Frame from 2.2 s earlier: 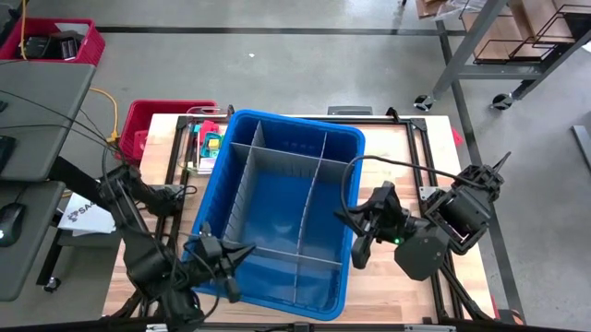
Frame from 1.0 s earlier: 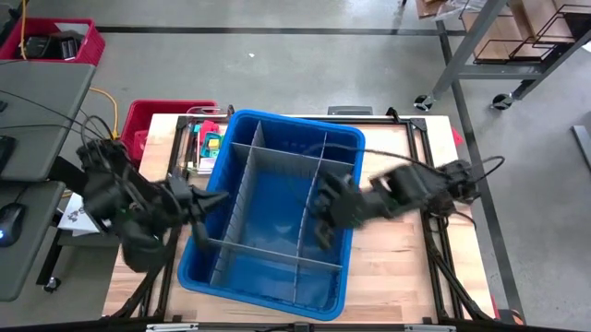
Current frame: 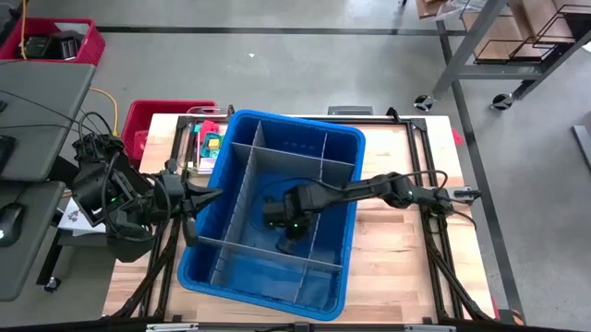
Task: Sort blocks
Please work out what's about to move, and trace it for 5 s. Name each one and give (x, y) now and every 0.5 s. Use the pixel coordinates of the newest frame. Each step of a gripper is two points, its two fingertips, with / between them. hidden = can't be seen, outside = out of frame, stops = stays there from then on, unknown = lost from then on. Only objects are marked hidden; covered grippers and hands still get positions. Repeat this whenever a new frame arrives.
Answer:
robot's left gripper: (223, 191)/(223, 191) (222, 190)/(222, 190) (222, 194)/(222, 194) (224, 192)/(224, 192) (224, 193)/(224, 193) (223, 193)/(223, 193) (230, 235)/(230, 235) (232, 235)/(232, 235) (207, 179)/(207, 179) (209, 172)/(209, 172) (210, 172)/(210, 172)
robot's right gripper: (297, 236)/(297, 236) (273, 223)/(273, 223) (323, 226)/(323, 226) (323, 230)/(323, 230) (309, 231)/(309, 231) (308, 227)/(308, 227) (314, 214)/(314, 214) (314, 223)/(314, 223) (321, 291)/(321, 291) outside (307, 304)/(307, 304)

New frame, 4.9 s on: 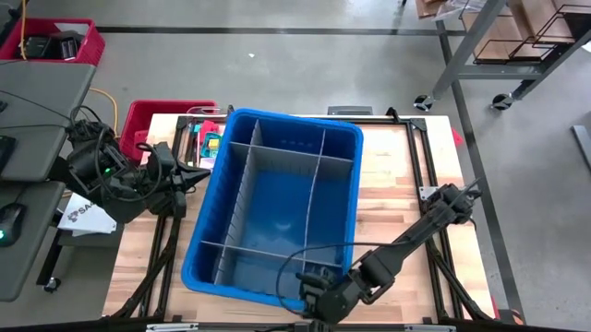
blue plastic bin: (278, 208) (282, 188) (283, 184) (283, 184) (302, 183) (318, 181) (332, 178) (338, 179) stops
grey bin divider: (271, 256) (282, 233) (284, 229) (284, 229) (304, 227) (319, 225) (332, 224) stops
clear plastic container: (209, 144) (209, 144) (209, 144) (209, 144) (209, 144) (209, 144) (209, 144) (209, 144) (209, 144) (209, 144) (213, 166)
long green block: hidden hidden hidden hidden (223, 149) (223, 149) (223, 149) hidden (223, 149) (223, 149) (229, 172)
red toy block: (210, 130) (210, 130) (210, 130) (210, 130) (210, 130) (210, 130) (210, 130) (210, 130) (210, 130) (210, 130) (216, 151)
pale pink block: (210, 165) (210, 165) (210, 165) (210, 165) hidden hidden hidden (210, 165) (210, 165) (210, 165) (213, 189)
small lime block: (190, 165) (190, 165) (190, 165) hidden hidden hidden hidden hidden (190, 165) (190, 165) (194, 187)
robot's left gripper: (210, 172)/(210, 172) (205, 173)/(205, 173) (196, 203)/(196, 203) (204, 179)/(204, 179) (232, 179)/(232, 179) (239, 157)/(239, 157) (266, 154)/(266, 154) (253, 147)/(253, 147) (204, 154)/(204, 154) (214, 165)/(214, 165) (222, 188)/(222, 188)
robot's right gripper: (301, 312)/(301, 312) (315, 283)/(315, 283) (326, 251)/(326, 251) (326, 249)/(326, 249) (331, 241)/(331, 241) (329, 244)/(329, 244) (327, 240)/(327, 240) (327, 239)/(327, 239) (324, 233)/(324, 233) (319, 235)/(319, 235) (319, 235)/(319, 235)

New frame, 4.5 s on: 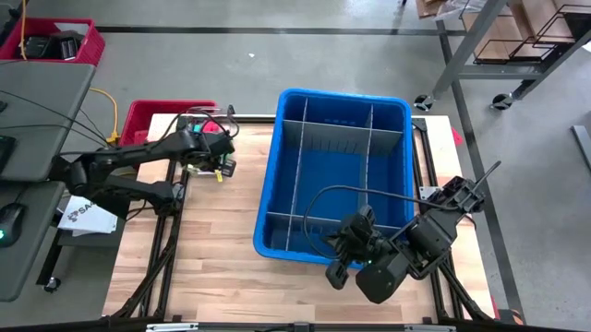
clear plastic container: (209, 144) (213, 166) (218, 187) (222, 205) stops
long green block: (223, 149) (229, 172) (235, 196) (239, 214) stops
red toy block: (210, 130) (216, 151) (223, 172) (228, 188) stops
pale pink block: (210, 165) (213, 189) (216, 214) (219, 233) stops
small lime block: (190, 165) (194, 187) (197, 210) (199, 228) stops
robot's left gripper: (214, 165)/(214, 165) (222, 188)/(222, 188) (225, 227)/(225, 227) (216, 201)/(219, 203) (222, 204)/(233, 212) (227, 210)/(237, 218) (231, 211)/(234, 214) (237, 205)/(237, 205) (228, 202)/(232, 207) (224, 200)/(230, 208) (222, 199)/(224, 204)
robot's right gripper: (319, 235)/(319, 235) (319, 235)/(319, 235) (319, 235)/(319, 235) (318, 229)/(318, 229) (315, 221)/(315, 221) stops

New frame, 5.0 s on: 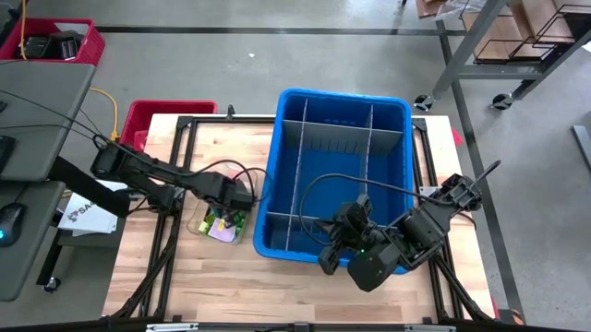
small cream block: hidden hidden hidden hidden hidden hidden (283, 180) (319, 174) (324, 193) (335, 218) hidden
robot's left gripper: (222, 199)/(224, 204) (227, 205)/(227, 206) (228, 208)/(231, 214) (229, 210)/(232, 218) (232, 211)/(233, 212) (230, 207)/(230, 207) (286, 182)/(286, 182) (323, 180)/(325, 186) (317, 180)/(322, 194) (257, 168)/(262, 183) (223, 195)/(225, 209)
robot's right gripper: (315, 220)/(315, 220) (315, 219)/(315, 219) (313, 215)/(313, 215) (313, 212)/(313, 212) (311, 211)/(311, 211) (311, 211)/(311, 211) (325, 212)/(325, 212) (334, 220)/(334, 220) (340, 216)/(340, 216) (339, 217)/(339, 217) (336, 209)/(336, 209)

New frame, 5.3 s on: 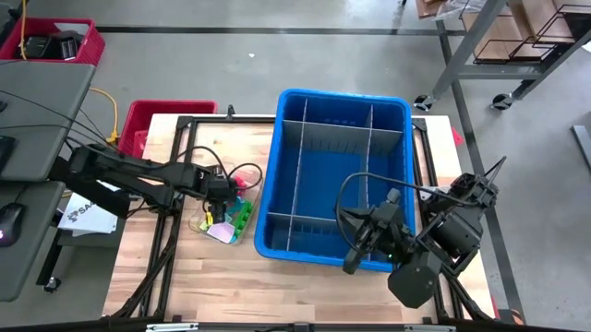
teal toy block: (226, 207) (229, 207) (232, 208) (254, 180) (315, 180) (340, 205) stops
long green block: (243, 216) (245, 219) (248, 222) (248, 224) (248, 224) (248, 224) (248, 224) (248, 224) (246, 216) (244, 202) (268, 170)
robot's left gripper: (224, 191)/(225, 205) (225, 193)/(226, 206) (232, 202)/(232, 203) (254, 169)/(255, 170) (315, 172)/(317, 177) (299, 166)/(307, 181) (237, 195)/(245, 211) (237, 220)/(249, 230) (231, 222)/(244, 231) (239, 217)/(244, 221) (255, 157)/(261, 161)

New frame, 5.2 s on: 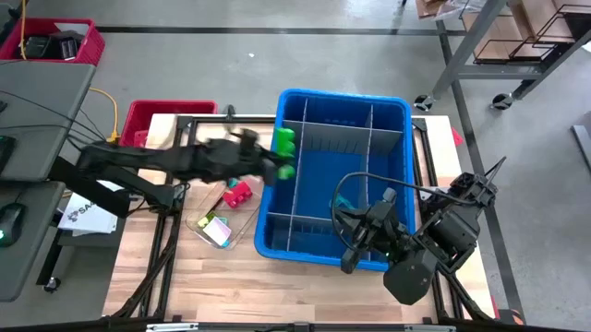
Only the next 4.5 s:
long green block: (285, 153) (327, 195) (335, 211) (335, 217) stops
pale pink block: (217, 231) (217, 231) (217, 231) (217, 231) (218, 225) (221, 222) (224, 222) stops
robot's left gripper: (289, 156)/(293, 160) (318, 185)/(326, 193) (255, 158)/(269, 172) (222, 188)/(234, 205) (230, 185)/(239, 203) (230, 188)/(237, 204) (236, 191)/(243, 206) (231, 176)/(233, 180) (288, 158)/(289, 160) (237, 168)/(243, 179)
robot's right gripper: (331, 207)/(331, 207) (330, 209)/(330, 209) (331, 209)/(331, 209) (326, 204)/(326, 204) (323, 199)/(323, 199) (322, 195)/(322, 195) (323, 195)/(323, 195) (323, 195)/(323, 195) (323, 196)/(323, 196) (322, 201)/(322, 201)

